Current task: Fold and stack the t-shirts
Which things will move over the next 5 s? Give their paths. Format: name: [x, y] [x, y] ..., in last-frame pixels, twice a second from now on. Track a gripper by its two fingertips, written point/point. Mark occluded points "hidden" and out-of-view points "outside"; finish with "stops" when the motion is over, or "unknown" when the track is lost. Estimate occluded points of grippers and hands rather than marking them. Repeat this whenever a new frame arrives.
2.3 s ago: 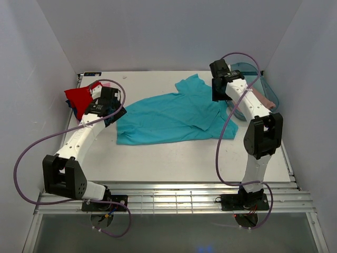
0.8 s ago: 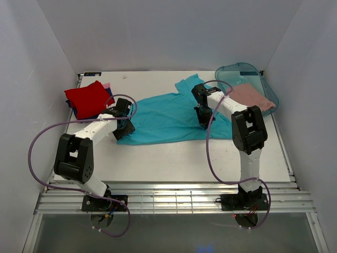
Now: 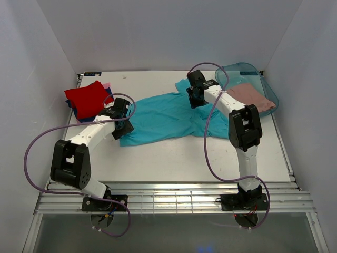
robot's left gripper: [120, 137]/[129, 132] [123, 138]/[125, 136] [127, 137]/[127, 137] [124, 143]/[124, 143] [118, 149]/[118, 149] [118, 136]/[118, 136] [128, 138]/[128, 138] [133, 141]/[133, 141] [131, 135]/[131, 135] [121, 134]/[121, 134] [131, 133]/[131, 133]
robot's right gripper: [195, 106]/[202, 104] [208, 107]/[208, 107] [213, 121]/[213, 120] [221, 127]/[222, 127] [221, 131]/[222, 131] [227, 129]/[227, 129] stops

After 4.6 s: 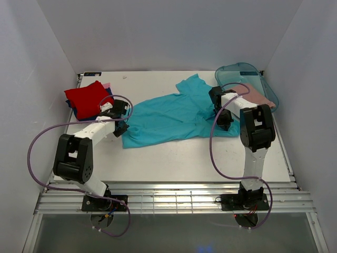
turquoise t-shirt: [181, 116] [181, 116] [182, 116] [181, 117] [181, 117] [181, 117] [180, 118] [178, 118] [177, 122] [179, 130] [179, 135]
robot's left gripper: [122, 132]/[122, 132] [132, 138]/[132, 138] [131, 139]/[131, 139] [122, 152]/[122, 152] [124, 140]/[124, 140] [133, 139]/[133, 139] [133, 142]/[133, 142] [130, 147]/[130, 147] [127, 151]/[127, 151] [127, 152]/[127, 152] [122, 154]/[122, 154]
robot's right gripper: [227, 130]/[227, 130] [227, 130]/[227, 130] [227, 131]/[228, 131] [227, 131]/[227, 131] [226, 130]/[227, 130] [226, 130]/[227, 130] [226, 130]/[227, 130] [225, 127]/[225, 127] [225, 128]/[225, 128] [228, 149]/[229, 149] [228, 146]/[229, 146]

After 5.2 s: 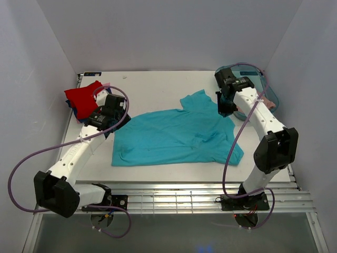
robot's left gripper: [119, 124]/[127, 119] [116, 129]/[130, 123] [112, 127]/[125, 121] [117, 127]/[124, 124] [121, 127]/[121, 127] [119, 129]/[119, 129] [118, 132]/[118, 132] [118, 136]/[118, 136] stops
robot's right gripper: [224, 116]/[225, 116] [214, 97]/[214, 97] [208, 93]/[210, 93] [205, 97]/[207, 97] [203, 98]/[206, 98] [202, 88]/[208, 88] [197, 89]/[203, 89] [195, 90]/[200, 90] [194, 88]/[199, 88] [193, 86]/[198, 86] [193, 89]/[198, 89]

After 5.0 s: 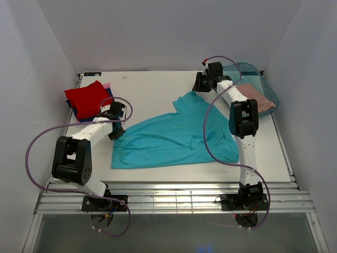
turquoise t-shirt: [178, 139] [178, 139] [178, 139] [178, 139] [177, 141] [176, 142] [176, 142] [176, 143] [176, 144] [175, 144] [176, 147]
robot's left gripper: [116, 138]/[117, 137] [115, 138]/[116, 138] [115, 138]/[116, 138] [116, 136]/[117, 135] [115, 133]/[123, 130] [112, 127]/[125, 123] [118, 133]/[119, 132] [114, 132]/[122, 128] [117, 137]/[121, 135] [119, 130]/[119, 130] [121, 144]/[121, 144]
robot's right gripper: [193, 89]/[198, 89] [192, 93]/[196, 93] [190, 94]/[191, 94] [196, 95]/[197, 95] [200, 114]/[200, 114] [202, 115]/[203, 115] [204, 119]/[204, 119] [204, 122]/[204, 122] [205, 123]/[205, 123] [208, 129]/[208, 129] [213, 134]/[213, 134]

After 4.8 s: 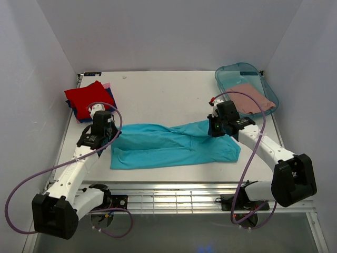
turquoise t-shirt: [175, 147] [177, 149] [179, 148] [181, 144] [181, 142] [179, 143] [177, 144] [176, 142] [175, 143] [175, 147] [176, 150]
robot's left gripper: [117, 131]/[117, 131] [121, 147]/[121, 147] [115, 142]/[117, 142] [116, 130]/[120, 128] [119, 135]/[128, 132] [119, 137]/[128, 134] [119, 136]/[127, 133] [123, 132]/[123, 132] [119, 118]/[119, 118] [120, 133]/[120, 133] [120, 140]/[120, 140]
robot's right gripper: [209, 133]/[209, 132] [222, 135]/[222, 135] [228, 143]/[229, 143] [217, 110]/[217, 110] [211, 98]/[212, 98] [211, 104]/[211, 103] [212, 107]/[212, 107] [212, 107]/[213, 107] [218, 104]/[218, 104] [223, 126]/[224, 126] [230, 139]/[230, 139]

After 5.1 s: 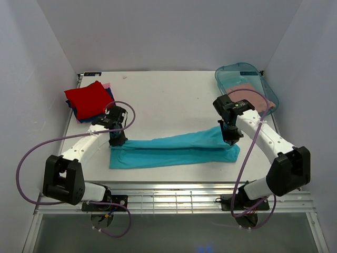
turquoise t-shirt: [176, 151] [177, 150] [177, 150] [177, 150] [177, 150] [177, 150] [177, 150] [177, 149] [176, 144] [176, 137] [176, 135]
robot's left gripper: [120, 145]/[121, 144] [117, 135]/[126, 132] [118, 139]/[128, 137] [121, 138]/[127, 137] [122, 141]/[127, 140] [122, 141]/[128, 140] [123, 141]/[127, 140] [126, 138]/[126, 138] [124, 122]/[124, 122] [121, 114]/[121, 114] [119, 113]/[119, 113]
robot's right gripper: [231, 144]/[232, 144] [227, 138]/[235, 137] [218, 133]/[224, 132] [218, 132]/[225, 131] [223, 142]/[230, 141] [225, 159]/[231, 158] [225, 158]/[229, 158] [226, 142]/[227, 142] [222, 110]/[222, 110] [226, 95]/[226, 95] [218, 89]/[219, 89]

